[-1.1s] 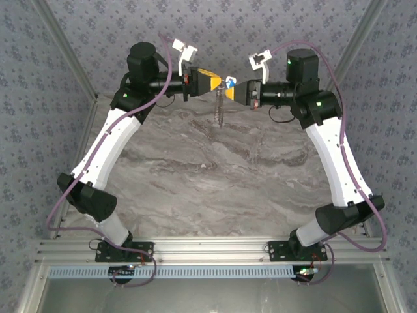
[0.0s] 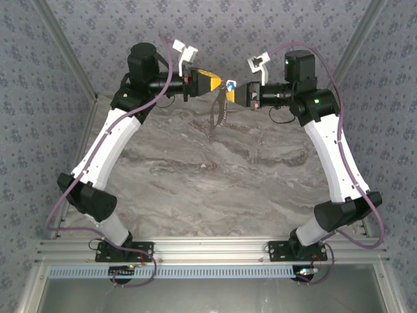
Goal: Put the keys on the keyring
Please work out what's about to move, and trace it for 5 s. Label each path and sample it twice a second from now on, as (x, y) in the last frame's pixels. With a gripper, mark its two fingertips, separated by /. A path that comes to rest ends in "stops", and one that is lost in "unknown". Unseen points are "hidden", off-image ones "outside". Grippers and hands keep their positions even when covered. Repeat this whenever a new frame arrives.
key with blue tag: (231, 85) (229, 81) (228, 80) (228, 83) (220, 99) (200, 118) (189, 141) (192, 169) (194, 187) (193, 191) (192, 195)
metal keyring holder plate: (219, 108) (220, 106) (221, 105) (225, 110) (217, 121) (197, 133) (184, 147) (187, 161) (189, 169) stops
robot's left gripper: (220, 81)/(220, 81) (220, 81)/(220, 81) (220, 82)/(220, 82) (216, 82)/(219, 86) (189, 83)/(199, 87) (168, 91)/(184, 90) (160, 94)/(176, 93) (161, 103)/(178, 100) (161, 104)/(177, 102) (155, 107)/(172, 105) (124, 133)/(149, 131)
robot's right gripper: (228, 96)/(228, 96) (226, 90)/(227, 90) (226, 90)/(226, 90) (226, 92)/(226, 92) (220, 108)/(220, 108) (198, 123)/(198, 123) (184, 145)/(185, 145) (193, 178)/(194, 178) (195, 194)/(197, 194) (202, 186)/(216, 185) (258, 139)/(280, 143)

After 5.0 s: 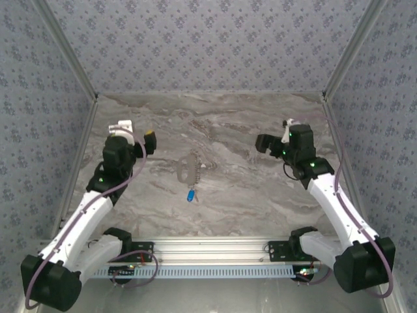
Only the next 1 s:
robot's left gripper: (123, 134)/(148, 132) (108, 163)/(131, 158) (119, 152)/(140, 150)
robot's right gripper: (259, 139)/(282, 143) (285, 158)/(308, 163) (282, 154)/(303, 157)

